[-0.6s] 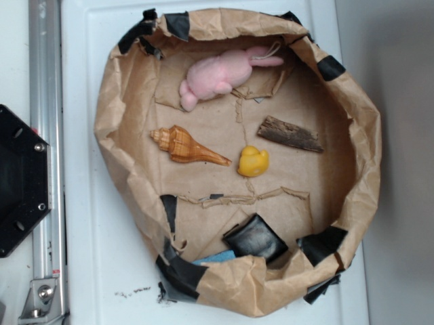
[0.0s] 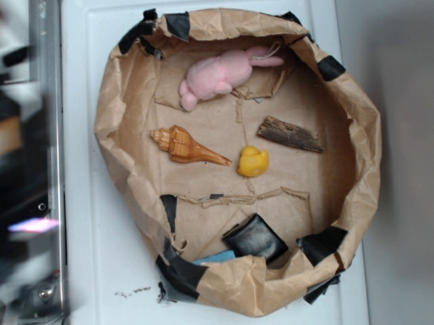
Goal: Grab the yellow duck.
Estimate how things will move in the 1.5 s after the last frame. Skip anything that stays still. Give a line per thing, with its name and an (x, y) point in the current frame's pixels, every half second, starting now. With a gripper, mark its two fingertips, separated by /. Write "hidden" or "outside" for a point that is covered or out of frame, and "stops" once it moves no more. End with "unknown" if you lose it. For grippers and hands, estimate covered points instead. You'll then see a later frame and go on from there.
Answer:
robot gripper: outside (186, 223)/(179, 125) (264, 207)/(256, 118) (260, 203)/(253, 121)

